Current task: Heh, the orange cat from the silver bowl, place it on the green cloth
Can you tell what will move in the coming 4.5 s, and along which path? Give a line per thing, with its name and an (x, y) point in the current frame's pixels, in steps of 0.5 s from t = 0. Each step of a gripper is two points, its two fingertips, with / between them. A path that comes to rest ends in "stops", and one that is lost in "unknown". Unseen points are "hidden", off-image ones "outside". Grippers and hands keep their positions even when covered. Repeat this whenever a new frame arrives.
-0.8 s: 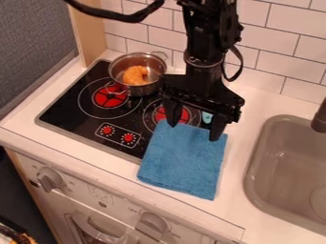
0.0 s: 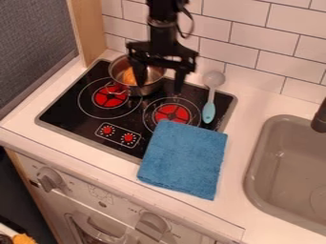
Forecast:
orange croissant: (135, 76) (135, 76) (134, 76) (133, 76) (141, 82) (160, 96) (180, 110) (191, 128) (185, 149) (183, 156)
black robot gripper: (141, 86)/(177, 93) (122, 67)/(157, 70) (116, 71)/(150, 74) (115, 80)/(147, 83) (126, 84)/(154, 88) (144, 96)/(174, 102) (161, 109)/(193, 117) (172, 125)/(204, 135) (161, 138)/(198, 152) (158, 142)/(197, 158)

